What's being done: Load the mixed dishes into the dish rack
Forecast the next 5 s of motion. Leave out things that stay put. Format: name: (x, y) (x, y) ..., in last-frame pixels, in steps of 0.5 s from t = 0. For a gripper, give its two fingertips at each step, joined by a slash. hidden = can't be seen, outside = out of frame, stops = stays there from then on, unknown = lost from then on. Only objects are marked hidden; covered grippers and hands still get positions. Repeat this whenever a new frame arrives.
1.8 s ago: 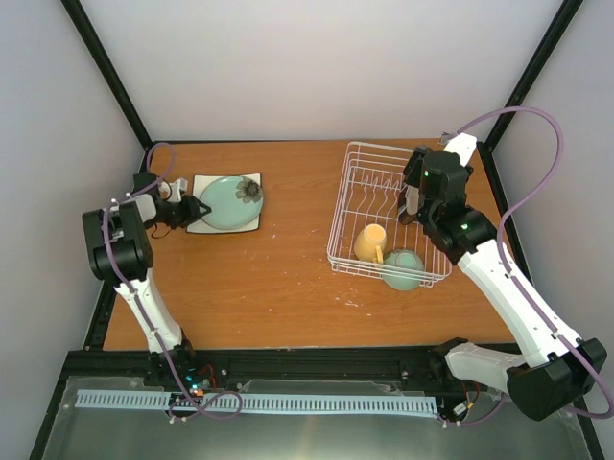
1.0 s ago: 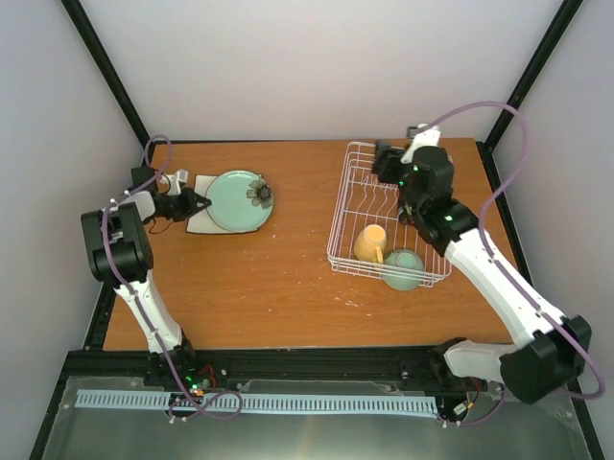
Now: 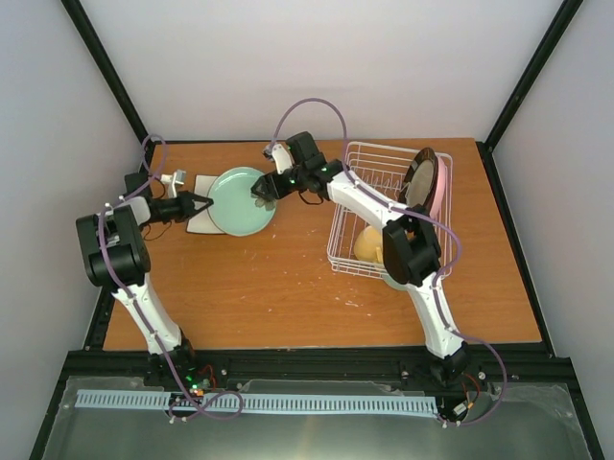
green round plate with flower: (242, 201) (238, 194) (240, 191) (238, 203) (240, 204) (324, 144) (390, 165) (411, 171) (402, 181) hidden hidden
robot's left gripper: (211, 202)/(211, 202) (208, 195)/(208, 195) (211, 191)/(211, 191) (213, 186)/(214, 184) (177, 161)/(200, 158) (107, 148)/(149, 140) (108, 159)/(150, 150) (116, 170)/(156, 160) (117, 170)/(157, 161) (118, 170)/(157, 161) (139, 184)/(174, 176)
robot's right gripper: (252, 191)/(268, 183) (257, 182)/(273, 175) (251, 181)/(257, 179) (256, 190)/(258, 190) (257, 191)/(258, 190) (341, 140)/(344, 140) (404, 173)/(407, 174) (425, 178)/(428, 179) (412, 187)/(415, 188) (400, 188)/(403, 189) (390, 178)/(412, 185)

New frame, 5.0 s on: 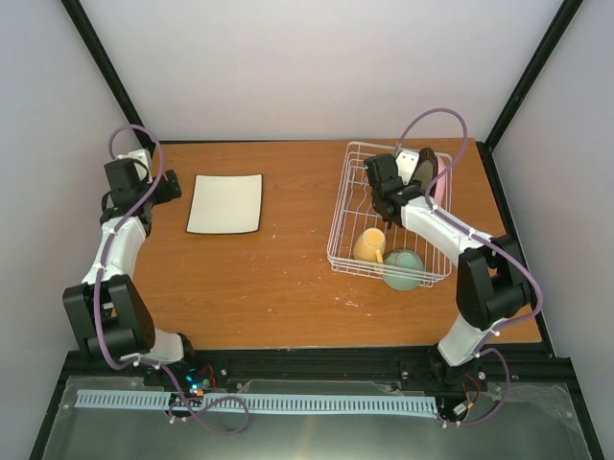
white square plate: (225, 204) (225, 204) (225, 204) (225, 204) (229, 204) (236, 206) (241, 215) (238, 198) (233, 181) (230, 170) (230, 177)
robot's left gripper: (141, 185)/(175, 176) (159, 198)/(176, 188) (177, 209)/(189, 198) (185, 202)/(192, 193) (204, 192)/(211, 185) (211, 192)/(212, 191) (216, 197)/(216, 197) (209, 175)/(209, 175) (203, 155)/(203, 155) (196, 138)/(196, 138) (198, 147)/(198, 147)
robot's right gripper: (391, 177)/(412, 184) (426, 146)/(456, 161) (424, 146)/(454, 159) (418, 143)/(449, 155) (415, 143)/(446, 154) (412, 144)/(442, 154) (381, 146)/(409, 150) (322, 170)/(342, 166) (289, 199)/(299, 196) (274, 194)/(281, 191) (261, 185)/(263, 182)

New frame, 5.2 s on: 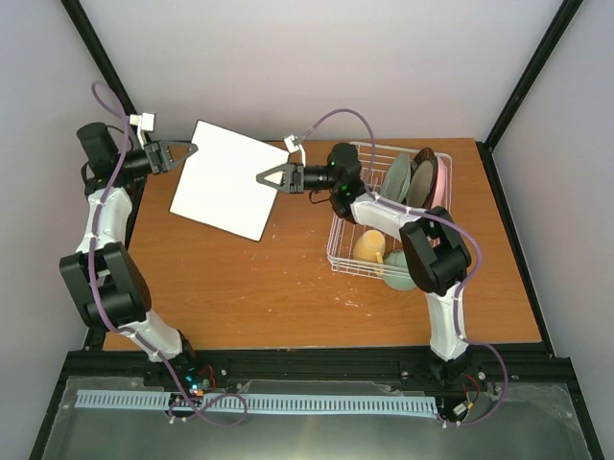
white square plate: (229, 181) (233, 194) (257, 183) (305, 155) (336, 161) (368, 168) (383, 172) (381, 172) (379, 172) stops
robot's left gripper: (198, 148)/(198, 148) (197, 142)/(201, 141) (158, 143)/(185, 137) (130, 151)/(164, 141) (134, 157)/(167, 147) (135, 161)/(168, 150) (136, 162)/(169, 152) (136, 165)/(169, 155) stops
robot's right gripper: (256, 180)/(256, 179) (256, 195)/(256, 195) (280, 178)/(281, 178) (342, 161)/(344, 161) (403, 171)/(406, 172) (393, 182)/(395, 184) (387, 180)/(390, 182) (378, 182)/(381, 183) (369, 172)/(381, 176) (369, 165)/(390, 173) (383, 152)/(407, 163)

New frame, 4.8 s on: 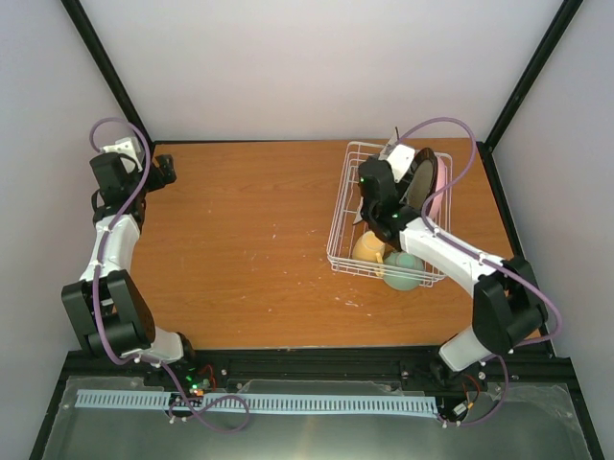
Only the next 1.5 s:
robot's right gripper: (378, 156)/(402, 166) (394, 145)/(423, 157) (431, 154)/(469, 166) (474, 195)/(511, 215)

